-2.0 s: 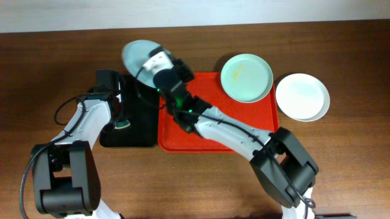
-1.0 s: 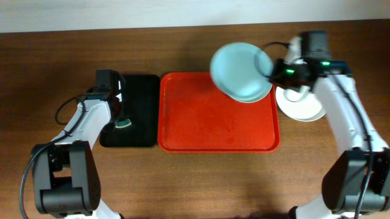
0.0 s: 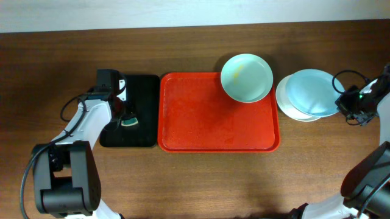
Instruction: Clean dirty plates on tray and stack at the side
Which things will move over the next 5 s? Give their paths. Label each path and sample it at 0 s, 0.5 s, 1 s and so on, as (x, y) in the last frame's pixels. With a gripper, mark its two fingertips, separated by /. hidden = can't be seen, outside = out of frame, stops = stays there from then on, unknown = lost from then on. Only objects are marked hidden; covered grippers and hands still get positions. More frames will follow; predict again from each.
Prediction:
light blue plate: (314, 92) (307, 99) (303, 96) stops
light green plate: (247, 78) (247, 78) (247, 78) (247, 78) (247, 78) (246, 78) (240, 84) (230, 98) (225, 107) (222, 113) (222, 113)
robot's right gripper: (339, 111)/(340, 111) (330, 117)/(330, 117) (304, 105)/(318, 117) (260, 97)/(276, 103) (268, 91)/(274, 95) (267, 92)/(271, 95) (267, 93)/(267, 93) (255, 119)/(255, 119) (243, 123)/(252, 125) (252, 112)/(259, 114) (252, 115)/(257, 116)

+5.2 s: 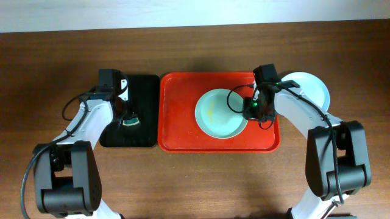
light green plate: (222, 113) (219, 113) (215, 114) (215, 114) (215, 114) (215, 114) (213, 115) (209, 118) (204, 120) (200, 122) (200, 121)
green and yellow sponge: (130, 120) (130, 120) (135, 116) (138, 122) (138, 122) (138, 122) (138, 122) (136, 117) (132, 105) (127, 93) (128, 97)
robot's left gripper: (130, 112)/(130, 112) (130, 112)/(130, 112) (136, 112)/(136, 112) (138, 119)/(138, 119) (137, 119)/(137, 119) (137, 119)/(137, 119) (137, 119)/(137, 119) (137, 119)/(137, 119) (135, 117)/(135, 117) (126, 93)/(126, 93) (128, 97)/(128, 97)
robot's right gripper: (250, 115)/(254, 116) (248, 117)/(248, 117) (244, 118)/(244, 118) (243, 117)/(245, 117) (245, 108)/(253, 110) (242, 113)/(249, 114) (245, 116)/(246, 116) (233, 118)/(233, 118) (228, 120)/(229, 120) stops

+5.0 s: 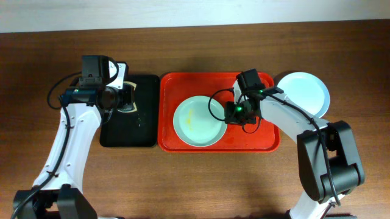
light green plate: (200, 121) (200, 121) (200, 120) (197, 119) (194, 120) (193, 121) (192, 122) (192, 122) (195, 119) stops
green and yellow sponge: (128, 97) (128, 99) (128, 100) (133, 109) (147, 107) (162, 104) (174, 109) (177, 111) (177, 111) (182, 114) (189, 116)
robot's left gripper: (128, 97)/(128, 97) (128, 98)/(128, 98) (128, 99)/(128, 99) (136, 105)/(136, 105) (142, 95)/(142, 95) (176, 101)/(176, 101) (178, 104)/(178, 104) (179, 106)/(179, 106) (179, 106)/(179, 106) (180, 111)/(180, 111) (184, 116)/(184, 116)
robot's right gripper: (229, 120)/(229, 120) (228, 118)/(231, 119) (228, 119)/(229, 119) (225, 117)/(225, 117) (224, 119)/(224, 119) (217, 119)/(223, 120) (219, 120)/(222, 120) (220, 120)/(220, 120) (224, 119)/(224, 119) stops

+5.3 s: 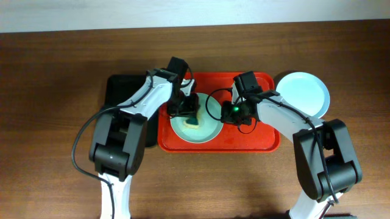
green and yellow sponge: (193, 118) (190, 117) (187, 115) (184, 114) (181, 112) (183, 119) (193, 131) (193, 120) (185, 117) (187, 117) (196, 117)
robot's left gripper: (196, 115)/(196, 115) (193, 106)/(193, 106) (186, 111)/(186, 111) (201, 112)/(201, 112) (191, 109)/(191, 109) (186, 116)/(186, 116) (195, 130)/(195, 130) (194, 116)/(194, 116) (183, 112)/(183, 112) (184, 115)/(184, 115) (199, 113)/(199, 113)

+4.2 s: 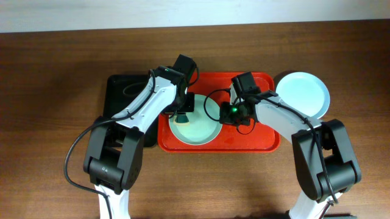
light green plate: (196, 119) (196, 119) (196, 119) (196, 119) (196, 119) (197, 119) (197, 120) (197, 121) (193, 118) (177, 103) (160, 90)
green and yellow sponge: (182, 116) (191, 117) (182, 113) (145, 103) (130, 111) (126, 117) (125, 117) (122, 118) stops
robot's left gripper: (183, 112)/(183, 112) (193, 112)/(193, 112) (184, 105)/(184, 105) (146, 98)/(146, 98) (128, 110)/(128, 110) (127, 112)/(127, 112) (127, 111)/(127, 111) (122, 113)/(122, 113) stops
robot's right gripper: (224, 119)/(224, 119) (224, 119)/(224, 119) (221, 119)/(226, 120) (220, 118)/(227, 120) (218, 118)/(229, 121) (227, 118)/(232, 119) (225, 120)/(226, 120) (223, 121)/(227, 121) (222, 121)/(222, 121) (210, 99)/(210, 99) (187, 88)/(188, 88)

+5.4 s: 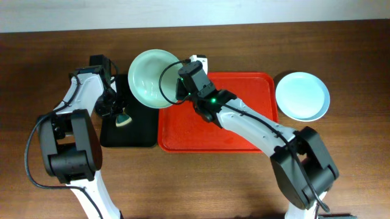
light green plate: (157, 78) (151, 70) (141, 64) (129, 54) (131, 40) (135, 48) (162, 68) (223, 75) (307, 83) (311, 93) (307, 95)
green and yellow sponge: (122, 118) (122, 118) (122, 118) (122, 118) (122, 118) (122, 118) (122, 118) (122, 118) (122, 118) (126, 115) (130, 114)
robot's left gripper: (121, 114)/(121, 114) (121, 114)/(121, 114) (121, 114)/(121, 114) (121, 114)/(121, 114) (121, 114)/(121, 114) (122, 114)/(122, 114) (121, 114)/(121, 114) (121, 114)/(121, 114) (121, 114)/(121, 114) (132, 110)/(132, 110) (135, 109)/(135, 109)
robot's right gripper: (187, 78)/(187, 78) (180, 70)/(180, 70) (174, 61)/(174, 61) (161, 44)/(161, 44) (158, 39)/(158, 39) (164, 48)/(164, 48) (183, 62)/(184, 62) (256, 72)/(256, 72) (339, 95)/(339, 95) (339, 105)/(339, 105) (335, 104)/(338, 106)

